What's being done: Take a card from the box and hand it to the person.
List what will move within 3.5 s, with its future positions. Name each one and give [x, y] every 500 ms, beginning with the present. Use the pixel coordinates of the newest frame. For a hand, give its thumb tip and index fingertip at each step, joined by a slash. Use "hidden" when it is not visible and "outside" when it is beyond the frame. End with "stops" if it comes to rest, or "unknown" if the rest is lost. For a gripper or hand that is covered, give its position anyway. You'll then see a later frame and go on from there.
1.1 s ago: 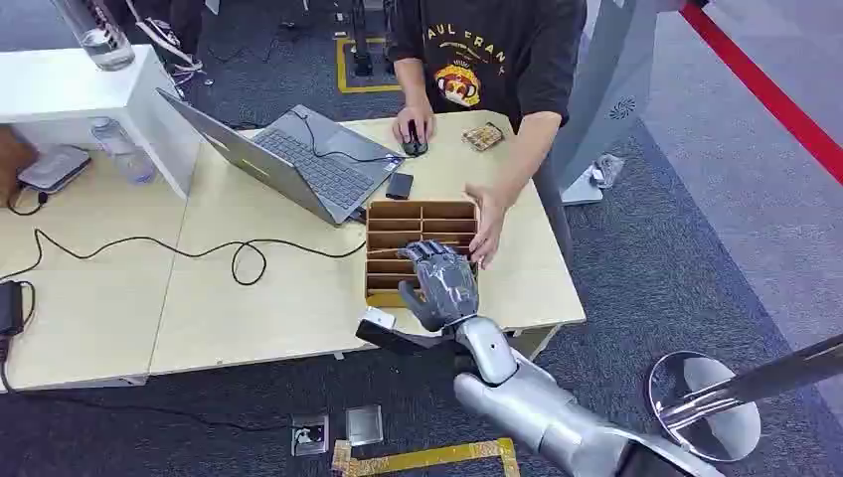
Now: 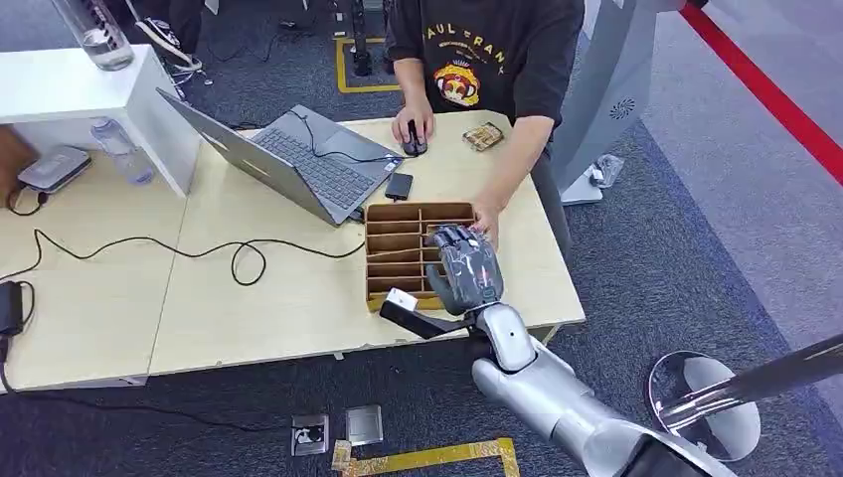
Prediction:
five-fingered robot hand: [429, 268]/[428, 237] [427, 264]/[425, 223] [429, 242]/[431, 204] [431, 244]/[431, 213] [434, 253]/[434, 224] [437, 259]/[435, 233] [438, 257]/[435, 238] [438, 253]/[436, 240]
human hand on the right: [470, 224]/[476, 248] [445, 196]/[479, 246] [462, 213]/[479, 248] [466, 218]/[479, 249] [468, 222]/[479, 250] stops

